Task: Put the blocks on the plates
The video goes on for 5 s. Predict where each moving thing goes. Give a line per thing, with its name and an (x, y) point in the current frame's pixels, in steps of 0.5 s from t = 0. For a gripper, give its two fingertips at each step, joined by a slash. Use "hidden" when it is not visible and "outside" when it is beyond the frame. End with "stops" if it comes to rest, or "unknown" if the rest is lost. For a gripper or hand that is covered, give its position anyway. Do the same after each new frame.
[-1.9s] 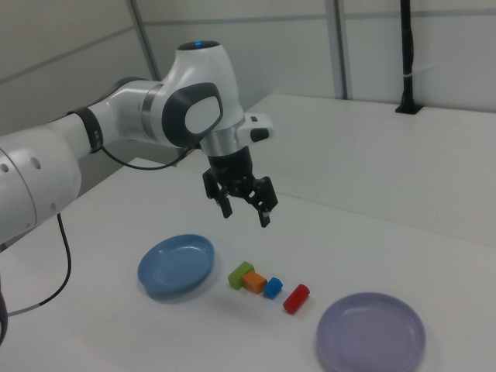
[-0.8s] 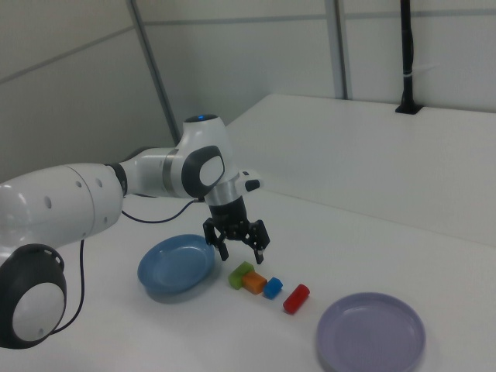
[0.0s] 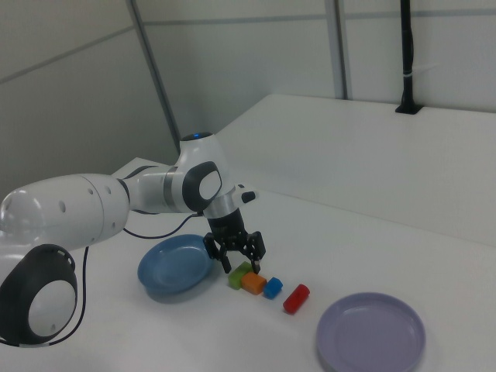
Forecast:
green block: (240, 275) (226, 261) (211, 246) (200, 244) (191, 251) (186, 256) stops
blue cube: (273, 288) (273, 288) (273, 288) (274, 288) (274, 288) (274, 288) (274, 288) (274, 288) (274, 289) (278, 296) (281, 303)
red cylinder block: (296, 299) (296, 299) (296, 299) (296, 299) (296, 299) (296, 299) (296, 299) (296, 299) (298, 300) (310, 306) (322, 311)
gripper: (257, 272)/(230, 272) (252, 278)/(238, 278) (242, 251)/(230, 252) (198, 246)/(186, 247) (193, 256)/(180, 258) (204, 241)/(172, 244) (250, 262)/(218, 262) (264, 280)/(232, 280) (268, 284)/(236, 284) (263, 290)/(236, 292) (257, 288)/(238, 290)

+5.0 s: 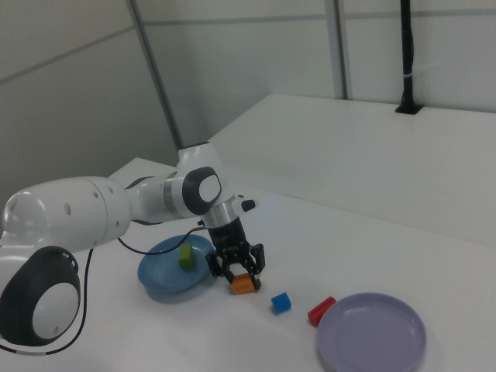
green block: (186, 257) (186, 257) (186, 257) (187, 255) (188, 253) (196, 254) (205, 256) (214, 258) stops
orange block: (243, 284) (233, 275) (222, 267) (223, 267) (224, 267) (227, 266) (231, 266) (236, 266) stops
blue plate: (176, 264) (176, 264) (176, 264) (176, 261) (177, 259) (180, 258) (184, 258) (188, 258) (188, 260) (188, 263) (188, 266)
gripper: (257, 288)/(238, 290) (239, 265)/(220, 267) (221, 257)/(207, 259) (232, 258)/(207, 261) (246, 257)/(215, 262) (252, 263)/(222, 268) (249, 266)/(228, 269) (246, 262)/(227, 265) (242, 249)/(224, 252) (244, 251)/(226, 253) (255, 254)/(224, 257)

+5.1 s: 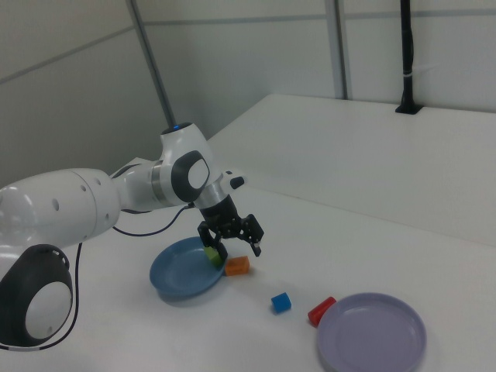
orange block: (237, 266) (235, 271) (233, 277) (232, 282) (231, 282) (230, 283) (229, 284) (229, 277) (228, 267) (219, 263) (205, 265)
gripper: (258, 255)/(227, 258) (269, 251)/(238, 254) (273, 258)/(242, 260) (281, 286)/(248, 290) (286, 279)/(250, 287) (259, 271)/(223, 285) (247, 284)/(216, 298) (241, 290)/(228, 295) (243, 282)/(230, 288) (218, 261)/(206, 267) (197, 267)/(184, 272)

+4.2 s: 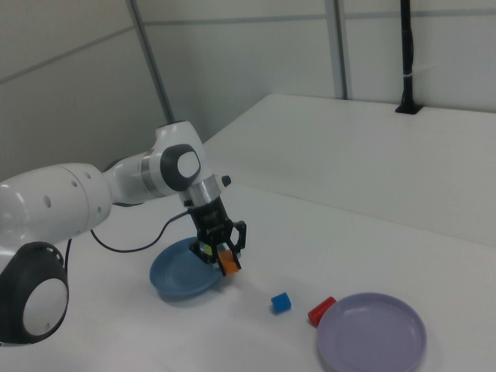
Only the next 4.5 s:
orange block: (228, 262) (213, 264) (198, 265) stops
blue cube: (281, 303) (281, 303) (281, 303) (281, 303) (281, 303) (283, 303) (285, 302) (293, 306) (328, 322) (362, 339)
gripper: (239, 269)/(226, 274) (201, 262)/(189, 267) (204, 265)/(183, 273) (226, 252)/(191, 264) (273, 273)/(235, 282) (302, 288)/(265, 298) (299, 301)/(278, 307) (298, 299)/(282, 303) (350, 303)/(332, 305) (376, 337)/(350, 339)

